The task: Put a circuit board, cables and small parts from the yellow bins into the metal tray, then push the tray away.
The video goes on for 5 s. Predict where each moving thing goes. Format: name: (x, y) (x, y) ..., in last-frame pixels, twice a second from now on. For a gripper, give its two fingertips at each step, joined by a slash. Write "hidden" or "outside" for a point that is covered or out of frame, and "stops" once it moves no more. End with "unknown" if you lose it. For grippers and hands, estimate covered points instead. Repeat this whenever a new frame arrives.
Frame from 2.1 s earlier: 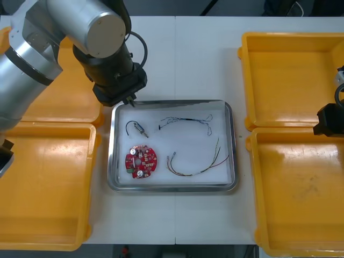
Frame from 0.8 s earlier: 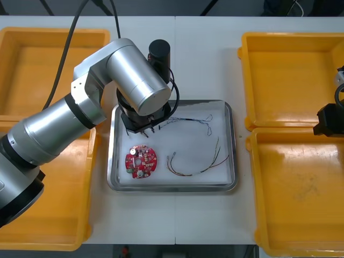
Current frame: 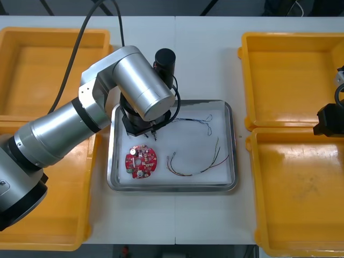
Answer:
left gripper: (149, 130)/(156, 127) (105, 117)/(121, 114) (62, 104)/(86, 101) (34, 111)/(59, 108) (17, 132)/(38, 128) (0, 152)/(17, 148) stops
right gripper: (314, 133)/(321, 118) (311, 133)/(318, 117) (307, 133)/(314, 116) (285, 141)/(291, 124) (249, 154)/(256, 138) (214, 168)/(220, 152) (192, 179)/(196, 163) (181, 189)/(183, 173) (182, 195)/(183, 181) (184, 195)/(184, 183) (183, 191)/(184, 185)

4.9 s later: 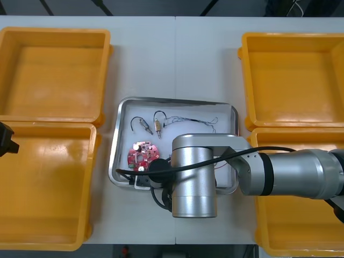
small yellow cylindrical part with black wire: (158, 125) (158, 119) (160, 95) (160, 76) (165, 59) (164, 42) (161, 37) (159, 35) stops
metal tray with white liner: (175, 145) (175, 138) (176, 112) (178, 90) (182, 73) (179, 56) (176, 50) (174, 46) stops
round red circuit board: (143, 158) (144, 152) (147, 125) (150, 106) (154, 87) (151, 68) (149, 62) stops
small grey cylindrical part with black wire: (143, 125) (143, 119) (146, 95) (146, 78) (151, 60) (150, 43) (147, 38) stops
thin dark blue cable: (192, 123) (191, 116) (192, 91) (190, 71) (195, 56) (194, 41) (190, 35) (188, 32) stops
red, yellow and black cable: (199, 163) (199, 156) (200, 127) (202, 104) (205, 87) (201, 70) (198, 64) (196, 61) stops
right gripper: (183, 192)/(184, 187) (183, 185)/(184, 180) (183, 155)/(183, 150) (184, 130)/(185, 125) (186, 111)/(187, 106) (183, 92)/(184, 88) (181, 85)/(182, 81) (179, 82)/(181, 75) (180, 86)/(182, 74) (187, 88)/(192, 73) (209, 90)/(215, 75)

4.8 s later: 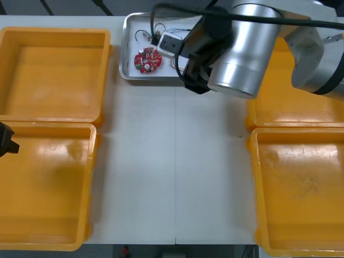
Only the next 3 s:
right gripper: (195, 88)/(200, 73) (232, 94)/(238, 78) (276, 94)/(283, 77) (310, 114)/(319, 96) (327, 127)/(336, 109) (327, 136)/(335, 118) (325, 140)/(334, 121)

